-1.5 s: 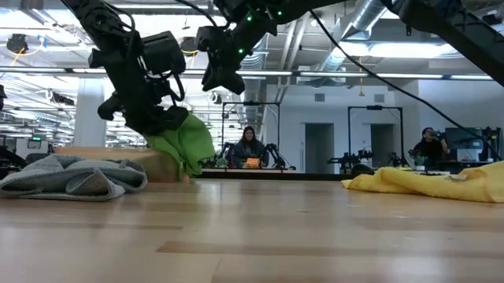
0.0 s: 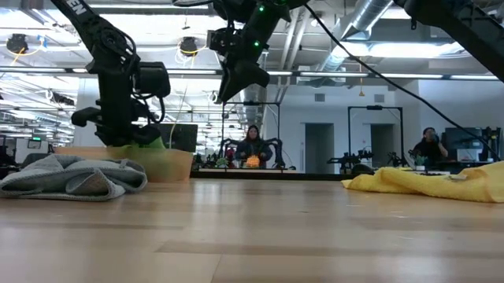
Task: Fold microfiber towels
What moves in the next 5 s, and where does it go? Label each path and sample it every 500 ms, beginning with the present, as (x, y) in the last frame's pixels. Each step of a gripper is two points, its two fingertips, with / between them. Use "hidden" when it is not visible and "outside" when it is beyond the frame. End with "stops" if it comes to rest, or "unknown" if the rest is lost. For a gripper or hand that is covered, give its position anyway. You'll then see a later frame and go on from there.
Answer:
green microfiber towel: (140, 160) (136, 160) (132, 160) (129, 160) (128, 161) stops
robot's left gripper: (120, 158)/(121, 159) (110, 150)/(120, 154) (119, 127)/(129, 129) (152, 144)/(160, 145) (160, 149)/(168, 151) (136, 149)/(144, 152) (132, 146)/(140, 150) (140, 106)/(147, 108) (136, 103)/(139, 102) (112, 123)/(114, 121) (115, 136)/(112, 139)
robot's right gripper: (224, 101)/(221, 97) (223, 100)/(220, 96) (224, 101)/(221, 97) (225, 101)/(222, 98) (226, 102)/(223, 98) (226, 102)/(223, 99) (228, 103)/(225, 100) (255, 78)/(251, 76) (302, 51)/(297, 54) (285, 71)/(278, 73) (264, 74)/(258, 75)

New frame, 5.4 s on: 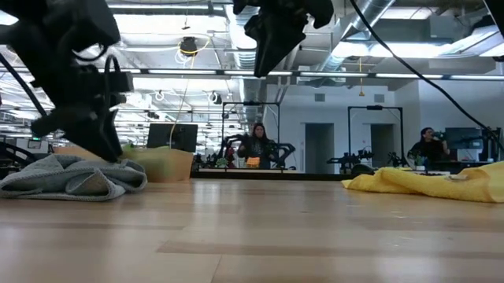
grey microfiber towel: (73, 178) (73, 178) (96, 171) (154, 154) (210, 136) (222, 125) (225, 131) (225, 134) (227, 127) (230, 116) (233, 105)
robot's left gripper: (122, 155)/(117, 161) (135, 158)/(132, 165) (135, 165)/(133, 169) (177, 115)/(177, 115) (211, 38)/(211, 38) outside (239, 20)/(239, 20) (242, 21)/(242, 21) (242, 22)/(242, 22) (243, 18)/(243, 18) outside
robot's right gripper: (265, 74)/(259, 76) (267, 75)/(261, 76) (267, 75)/(261, 76) (299, 86)/(291, 86) (305, 26)/(300, 29) (265, 27)/(265, 27) (248, 29)/(252, 27) (247, 41)/(253, 37) (242, 33)/(249, 30) (247, 47)/(254, 44) (250, 61)/(256, 58)

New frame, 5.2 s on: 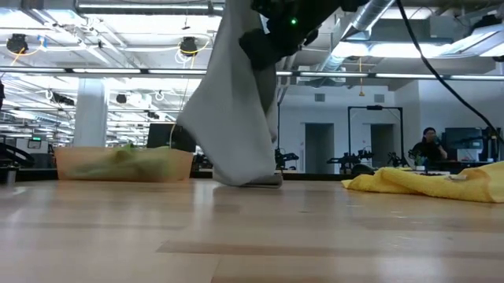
grey microfiber towel: (235, 101) (230, 90) (231, 87) (246, 92) (267, 98) (279, 102) (274, 116) (285, 134) (294, 147) (295, 155) (289, 166)
robot's left gripper: outside outside outside outside (206, 14)/(206, 14) (206, 39)/(206, 39) (186, 62)/(186, 62) (164, 120)/(164, 120) (177, 142)/(177, 142) (207, 141)/(207, 141) (206, 144)/(206, 144)
robot's right gripper: (252, 67)/(259, 63) (265, 85)/(270, 80) (276, 93)/(278, 90) (306, 56)/(306, 56) (333, 34)/(333, 34) (337, 42)/(337, 42) (353, 63)/(353, 63) (392, 86)/(392, 86) (377, 108)/(377, 108) (365, 132)/(365, 132) (356, 136)/(357, 135)

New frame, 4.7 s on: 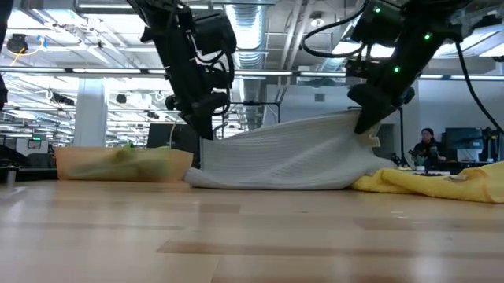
grey microfiber towel: (295, 157) (286, 172) (280, 182) (280, 182) (280, 182) (280, 182) (279, 180) (278, 179) (277, 169) (291, 166) (310, 166)
robot's left gripper: (207, 144)/(207, 144) (205, 144)/(205, 144) (203, 139)/(208, 143) (176, 171)/(171, 175) (196, 164)/(192, 171) (196, 176)/(193, 182) (193, 186)/(190, 192) (217, 165)/(217, 165) (258, 128)/(258, 128) (292, 116)/(292, 116) (333, 108)/(333, 108)
robot's right gripper: (359, 133)/(359, 133) (356, 137)/(358, 136) (354, 138)/(359, 135) (353, 137)/(358, 133) (352, 134)/(356, 131) (353, 134)/(356, 131) (354, 135)/(357, 132) (366, 139)/(367, 134) (380, 131)/(381, 126) (388, 119)/(391, 116) (390, 108)/(392, 107)

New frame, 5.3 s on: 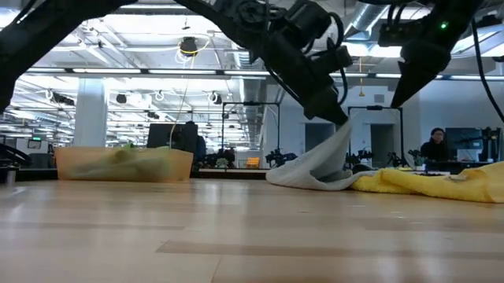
grey microfiber towel: (321, 167) (325, 168) (328, 172) (330, 178) (330, 178) (330, 178) (331, 178) (332, 178) (331, 177) (321, 171) (308, 161)
robot's left gripper: (349, 123)/(349, 123) (356, 124)/(357, 125) (356, 120)/(360, 125) (319, 129)/(321, 134) (269, 166)/(266, 166) (292, 167)/(287, 173) (296, 182)/(291, 189) (308, 175)/(306, 182) (303, 177)/(303, 180) (290, 168)/(290, 168) (287, 140)/(287, 140)
robot's right gripper: (393, 108)/(395, 106) (394, 107)/(395, 106) (394, 107)/(395, 106) (394, 107)/(395, 106) (394, 107)/(394, 106) (393, 107)/(394, 106) (393, 107)/(393, 105) (393, 107)/(393, 105) (393, 107)/(393, 105) (393, 107)/(393, 105) (379, 106)/(375, 103)

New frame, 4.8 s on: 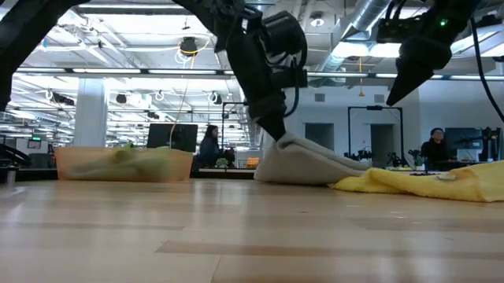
grey microfiber towel: (307, 163) (309, 158) (310, 158) (310, 156) (306, 154) (292, 154) (264, 149) (231, 134) (221, 119) (186, 118) (183, 115)
robot's left gripper: (286, 146)/(286, 146) (295, 135)/(295, 135) (299, 134)/(299, 134) (299, 132)/(300, 132) (295, 121)/(295, 121) (273, 132)/(273, 132) (249, 117)/(249, 118) (211, 107)/(211, 107) (196, 98)/(196, 98) (172, 84)/(172, 84) (161, 91)/(161, 91)
robot's right gripper: (389, 105)/(389, 104) (350, 116)/(343, 110) (327, 143)/(323, 133) (333, 151)/(332, 140) (345, 169)/(344, 156) (333, 149)/(333, 147) (297, 129)/(297, 128) (261, 101)/(261, 100) (248, 89)/(248, 88) (220, 93)/(221, 92) (213, 81)/(213, 81)

